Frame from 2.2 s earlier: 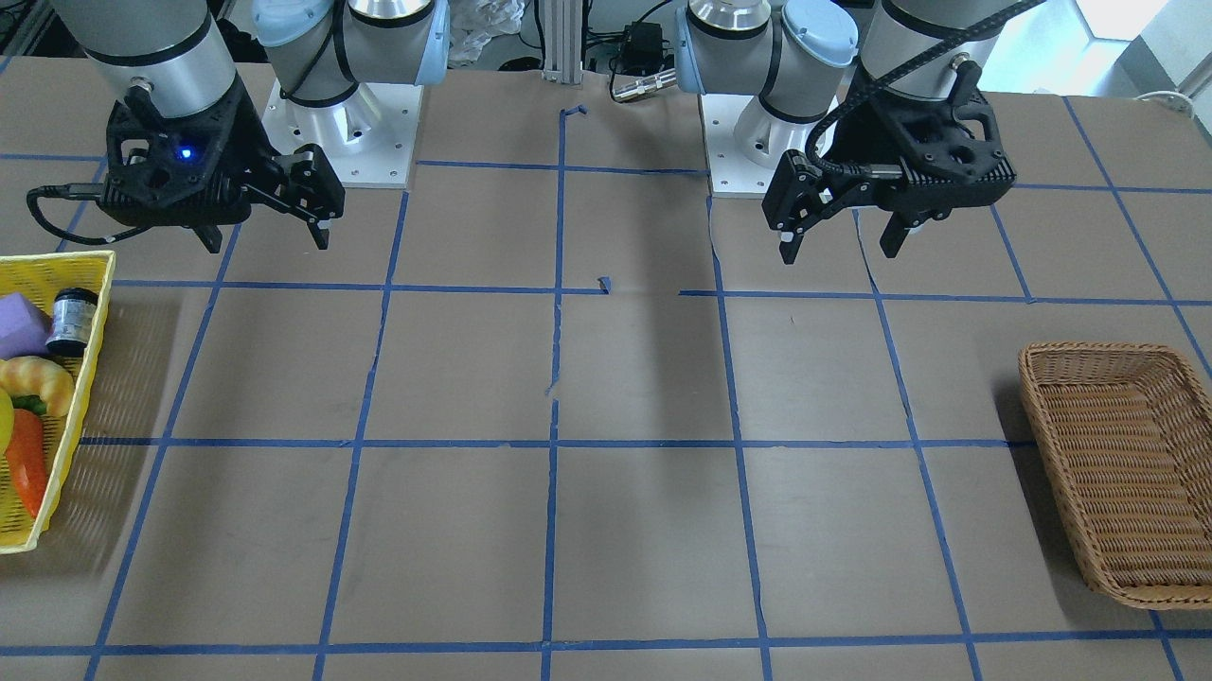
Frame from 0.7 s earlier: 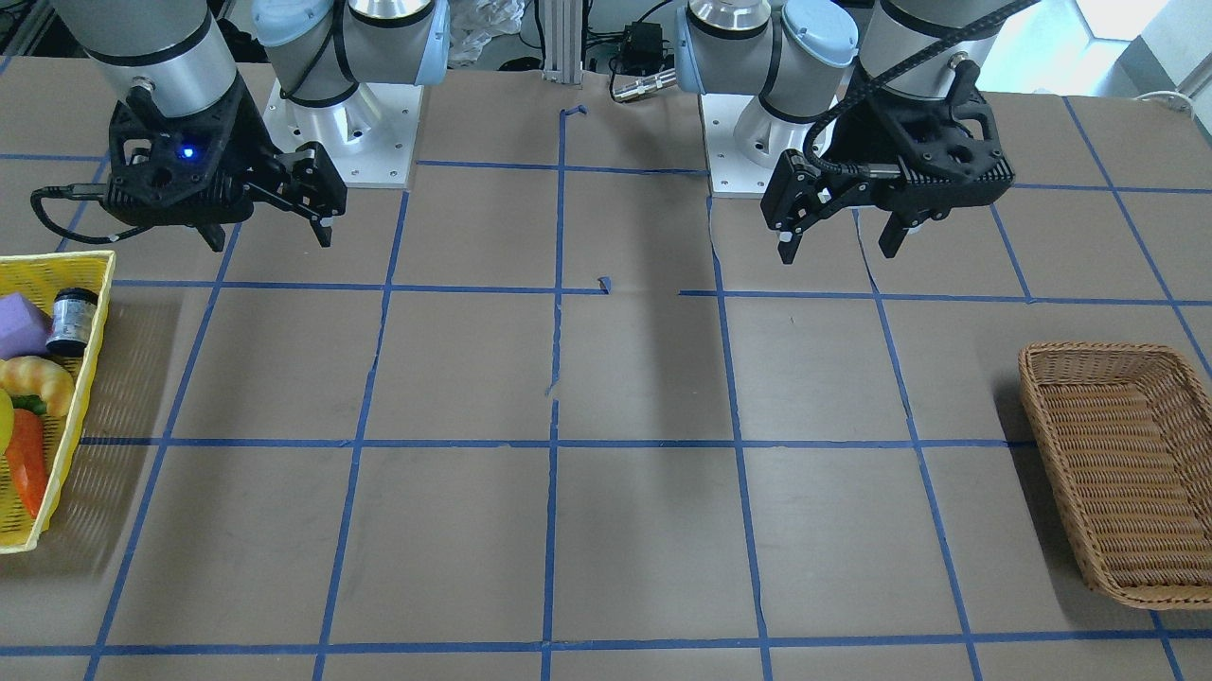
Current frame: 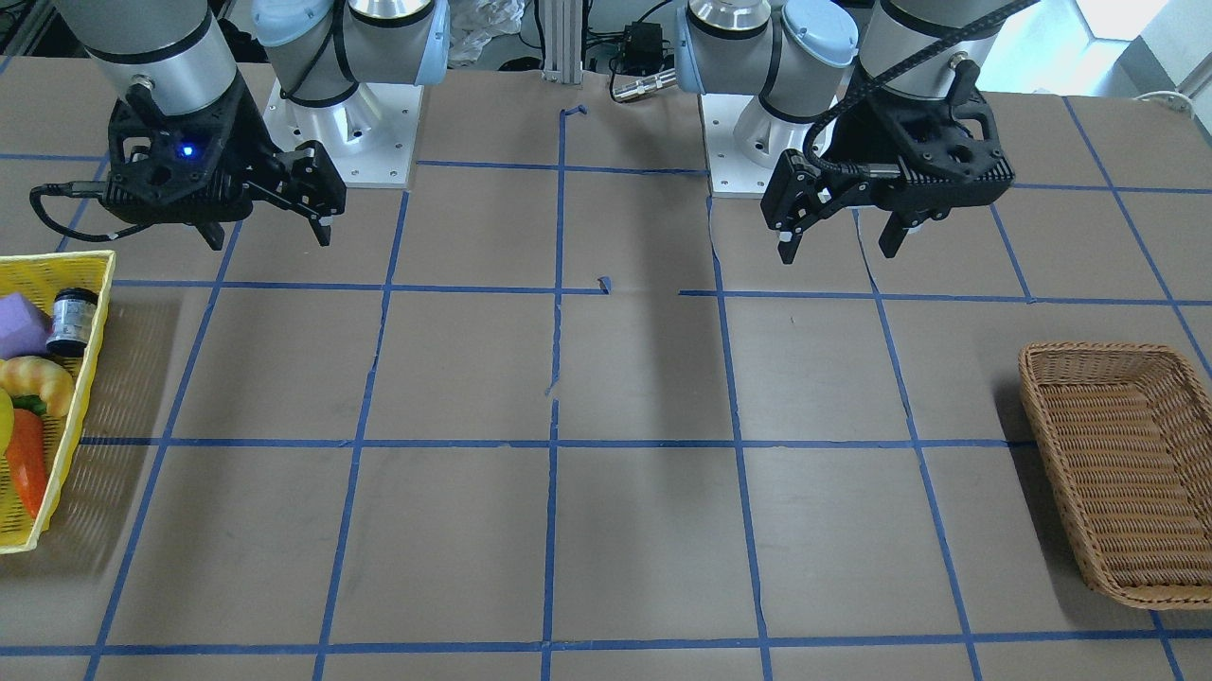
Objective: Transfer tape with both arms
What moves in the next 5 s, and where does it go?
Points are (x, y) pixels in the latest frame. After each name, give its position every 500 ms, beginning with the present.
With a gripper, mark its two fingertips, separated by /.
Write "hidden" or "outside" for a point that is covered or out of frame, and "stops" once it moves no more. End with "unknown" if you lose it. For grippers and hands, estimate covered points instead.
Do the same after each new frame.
yellow tape roll: (0, 420) (0, 420) (0, 420) (0, 420) (0, 420) (0, 420) (0, 420) hidden hidden hidden (415, 454)
robot's right gripper: (326, 240)/(229, 243) (324, 241)/(227, 245) (245, 249)/(143, 259) (58, 263)/outside outside (3, 384)/outside (10, 396)/outside outside outside (223, 400)/(201, 400) (462, 436)/(444, 434)

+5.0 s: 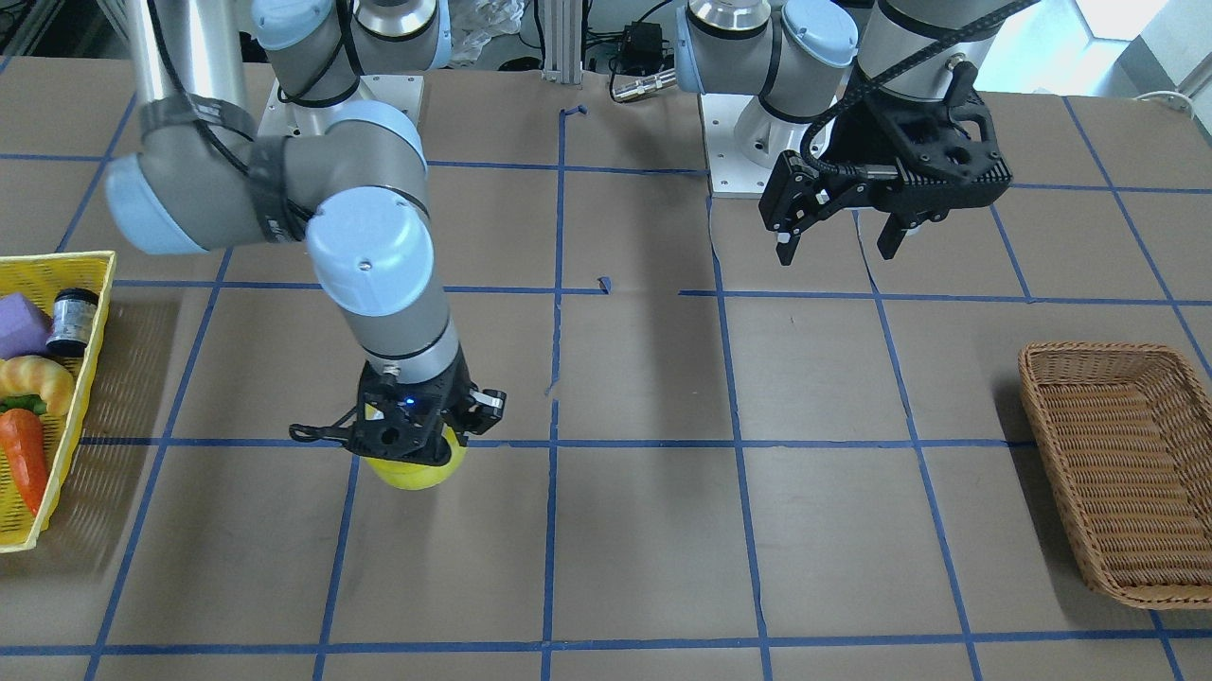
yellow tape roll: (415, 454) (481, 479) (544, 503) (547, 500) stops
robot's right gripper: (462, 436)/(444, 434) (554, 492)/(537, 489) (594, 500)/(577, 497) (609, 482)/(550, 473) (439, 421)/(344, 413) (321, 305)/(222, 297) (331, 266)/(235, 258) stops

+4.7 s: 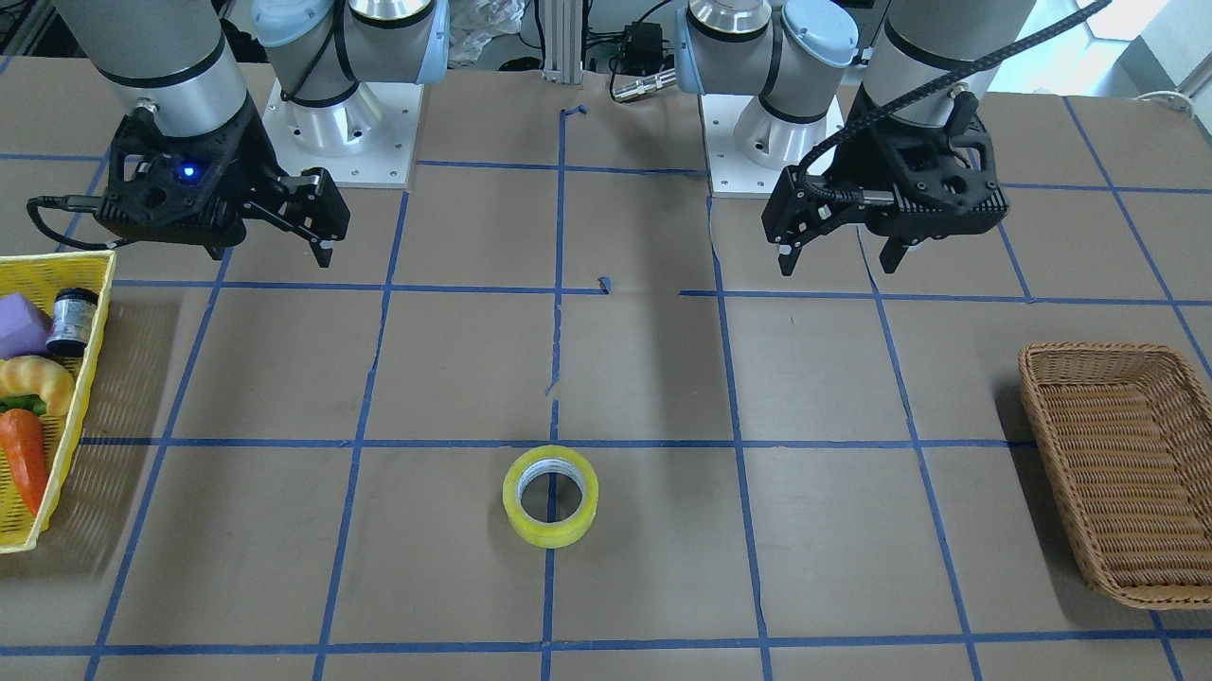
yellow tape roll: (551, 496) (551, 496) (551, 496) (551, 496) (551, 496) (551, 496) (551, 495) (551, 493) (551, 492) (644, 502) (842, 505)
robot's left gripper: (879, 266)/(787, 269) (868, 271)/(777, 272) (869, 271)/(777, 271) (862, 284)/(771, 284) (812, 356)/(727, 355) (688, 445)/(610, 448) (641, 475)/(569, 477) (627, 488)/(560, 490) (607, 493)/(576, 493) (646, 505)/(629, 504) (886, 510)/(866, 509)

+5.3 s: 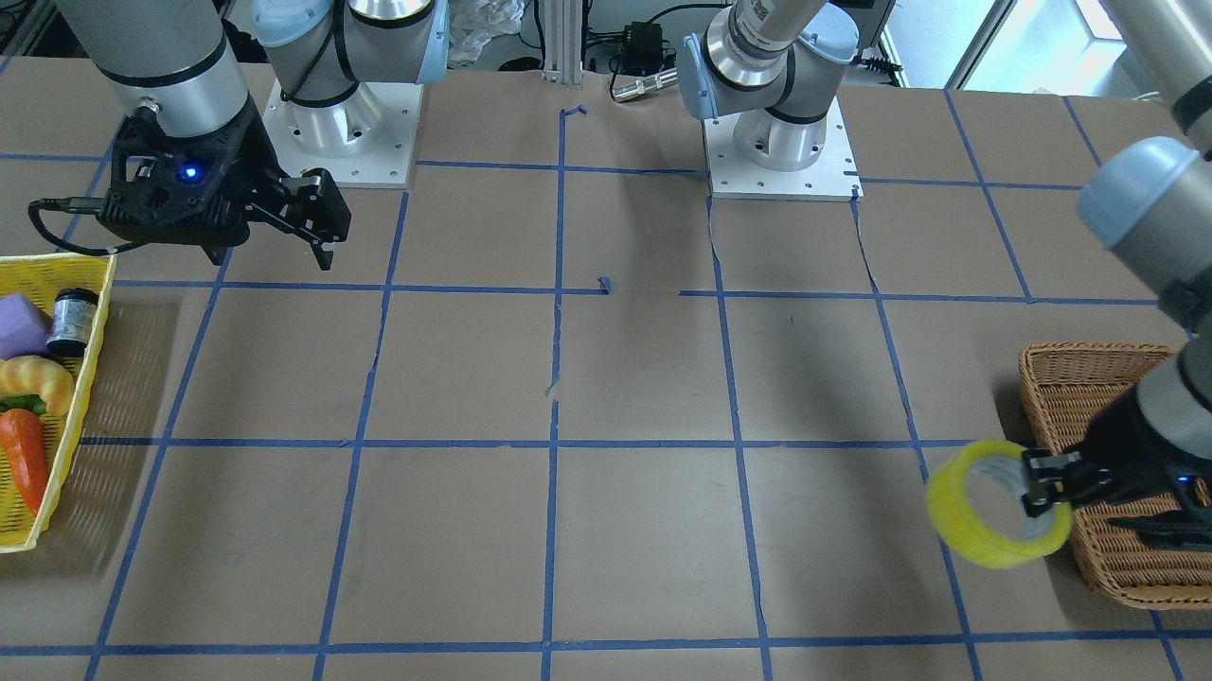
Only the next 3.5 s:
yellow tape roll: (998, 503) (1044, 501) (1090, 498) (1136, 496) stops
robot's left gripper: (1040, 507)/(1020, 506) (1202, 485)/(1183, 483) (1207, 493)/(1190, 490) (1195, 500)/(1173, 497) (1185, 509)/(1100, 491) (999, 416)/(902, 398) (866, 286)/(773, 273) (885, 243)/(793, 243)

